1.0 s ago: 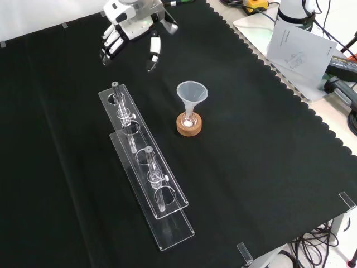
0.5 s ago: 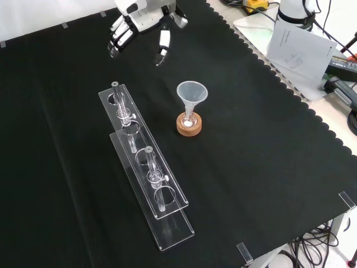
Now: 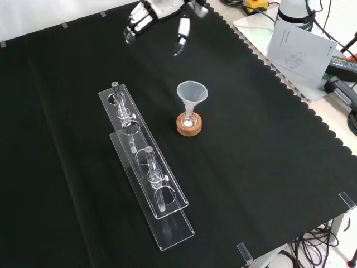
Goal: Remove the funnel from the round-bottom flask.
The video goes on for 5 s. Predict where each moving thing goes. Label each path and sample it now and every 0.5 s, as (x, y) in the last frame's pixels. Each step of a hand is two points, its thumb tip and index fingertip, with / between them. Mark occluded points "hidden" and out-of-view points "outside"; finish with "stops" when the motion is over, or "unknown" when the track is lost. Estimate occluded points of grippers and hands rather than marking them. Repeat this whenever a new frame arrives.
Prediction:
white robot hand: (175, 55)/(128, 42) (209, 59)/(161, 49) (215, 70)/(166, 62) (220, 80)/(172, 76) (225, 91)/(178, 89) (220, 96)/(174, 95) (215, 101)/(170, 100) (213, 103)/(170, 103) (211, 104)/(170, 106) (209, 104)/(175, 102) (209, 103)/(180, 97)

